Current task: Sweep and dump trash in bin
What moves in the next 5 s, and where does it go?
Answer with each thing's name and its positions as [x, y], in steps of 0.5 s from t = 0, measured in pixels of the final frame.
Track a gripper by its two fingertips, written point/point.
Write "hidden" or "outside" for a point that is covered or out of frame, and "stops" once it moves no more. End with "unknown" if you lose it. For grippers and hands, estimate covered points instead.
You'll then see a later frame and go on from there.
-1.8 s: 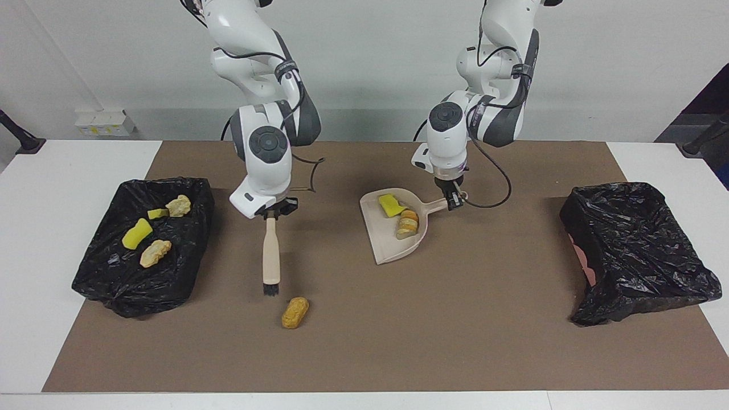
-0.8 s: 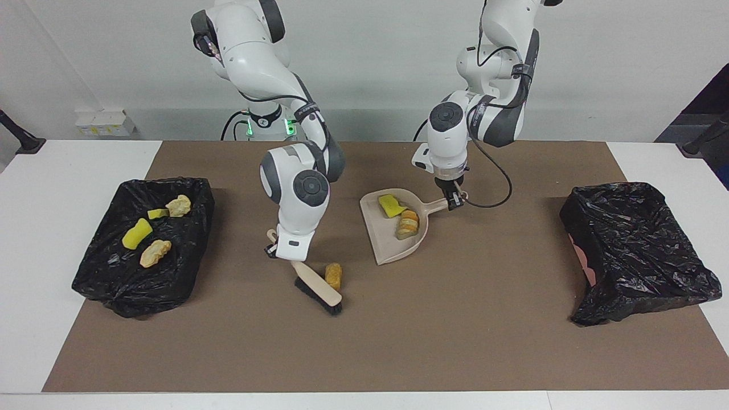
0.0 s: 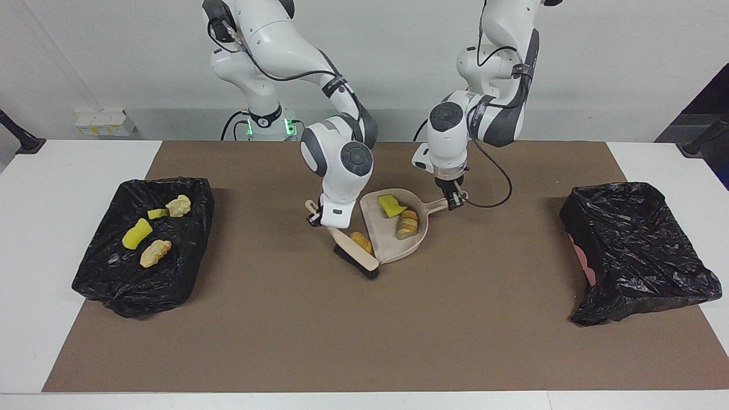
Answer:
beige hand brush: [347, 244] [366, 221] [354, 204] [377, 184] [387, 174] [392, 170] stops
beige dustpan: [398, 223] [400, 223] [409, 221] [420, 223] [474, 224] [534, 223] [604, 223] [677, 221] [691, 218] [693, 215] [696, 206]
golden-brown bread roll: [360, 244] [389, 219] [397, 218] [406, 220] [460, 221] [520, 220] [592, 219] [663, 219] [668, 219] [649, 219] [621, 225]
yellow sponge piece: [392, 205] [395, 204] [404, 203] [414, 205] [465, 204] [520, 203] [586, 202] [655, 202] [666, 201] [659, 201] [645, 204]
striped bread piece: [407, 223] [410, 223] [417, 224] [428, 226] [482, 227] [544, 225] [618, 222] [693, 219] [702, 218] [685, 219] [648, 223]
robot's left gripper: [447, 201]/[451, 209] [451, 202]/[454, 210] [460, 206]/[462, 214] [476, 210]/[479, 219] [528, 210]/[532, 219] [617, 198]/[625, 206] [682, 188]/[694, 196] outside outside outside outside
robot's right gripper: [345, 202]/[351, 198] [344, 195]/[351, 191] [341, 173]/[349, 172] [373, 154]/[381, 154] [382, 152]/[389, 152] [385, 149]/[395, 149] [371, 149]/[400, 148] [325, 157]/[359, 153] [260, 162]/[298, 159] [195, 159]/[236, 160] [145, 145]/[186, 148]

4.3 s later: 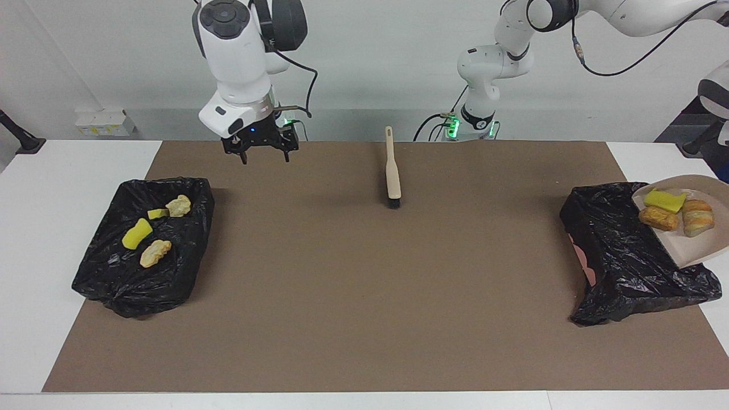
beige dustpan: [693, 218] [695, 209] [698, 200] [663, 208] [557, 247] [455, 287] [437, 289] [414, 289] [401, 287] [403, 282] [404, 279]
golden-brown bread roll: [658, 218] [630, 223] [601, 229] hidden hidden [600, 229] stops
yellow sponge piece: [664, 200] [649, 203] [635, 206] hidden hidden [634, 206] stops
striped bread piece: [697, 218] [660, 222] [623, 227] hidden hidden [622, 227] stops
robot's left gripper: outside outside outside [636, 177]/[647, 184] [523, 201]/[535, 205] [444, 231]/[456, 233] [415, 232]/[426, 232] [395, 234]/[406, 234] [390, 231]/[400, 231] [393, 228]/[415, 228] [435, 213]/[470, 213]
robot's right gripper: [218, 161]/[258, 161] [150, 154]/[192, 156] [143, 135]/[184, 139] stops

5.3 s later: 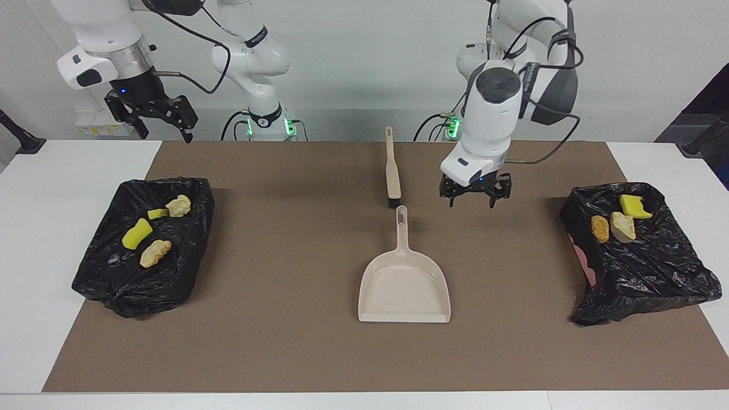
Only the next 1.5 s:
robot's left gripper: [474, 191]/[512, 193] [540, 156]/[583, 159] [570, 134]/[613, 139] [573, 135]/[617, 139]

